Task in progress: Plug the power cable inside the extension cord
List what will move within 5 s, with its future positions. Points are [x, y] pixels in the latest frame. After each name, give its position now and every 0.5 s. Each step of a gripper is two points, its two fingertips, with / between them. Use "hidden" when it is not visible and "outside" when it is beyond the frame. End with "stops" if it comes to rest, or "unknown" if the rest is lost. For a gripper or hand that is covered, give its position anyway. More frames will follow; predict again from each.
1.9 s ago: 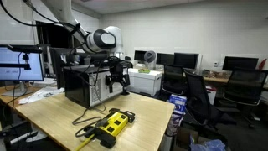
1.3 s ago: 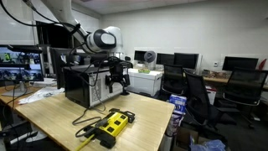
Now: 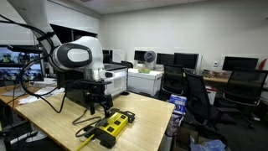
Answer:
grey power cable plug: [102, 122] [102, 122] [101, 123] [101, 123] [101, 119] [100, 109] [100, 100] [98, 103] [96, 108] [99, 111] [102, 116]
gripper: [107, 117]/[94, 114] [107, 121]/[94, 118] [109, 128]/[97, 124] [107, 127]/[101, 126] [105, 128]/[102, 128] [105, 116]/[101, 116] [100, 100]/[95, 99] [94, 104]/[90, 103] [95, 108]/[91, 106] [98, 112]/[94, 110] [101, 116]/[97, 114]

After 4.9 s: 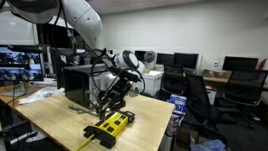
grey power cable plug: [102, 116] [104, 119] [107, 121] [108, 122] [109, 124] stops
gripper: [101, 116]/[97, 113] [103, 119]/[99, 117] [106, 121]/[102, 118] [108, 122]/[104, 120] [108, 124]/[105, 122] [107, 124]/[104, 121] [109, 123]/[105, 121] stops

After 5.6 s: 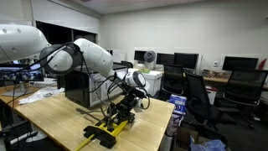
gripper: [109, 124]/[106, 122] [109, 124]/[106, 122] [109, 124]/[106, 122] [109, 124]/[106, 122] [110, 124]/[107, 122] [111, 126]/[108, 124] [115, 129]/[109, 126] [122, 132]/[110, 125] [128, 131]/[114, 124] [133, 128]/[118, 122] [133, 128]/[118, 122]

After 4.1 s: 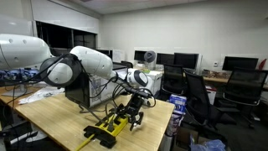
gripper: [130, 130]/[115, 123] [133, 128]/[118, 122] [134, 127]/[119, 121] [137, 112]/[123, 108] [127, 102]/[114, 96] [109, 90]/[99, 82] [102, 86]/[94, 80] [99, 84]/[92, 78] [98, 75]/[90, 70] [97, 72]/[89, 67] [97, 72]/[89, 67]

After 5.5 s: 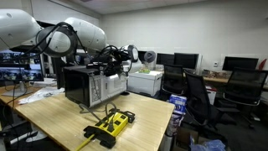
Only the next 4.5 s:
gripper: [95, 73]/[87, 67] [87, 68]/[81, 63] [89, 54]/[81, 51] [103, 65]/[93, 64] [116, 76]/[106, 75] [116, 76]/[106, 76] [126, 77]/[115, 77] [121, 76]/[111, 75] [110, 71]/[99, 70] [107, 70]/[94, 69]

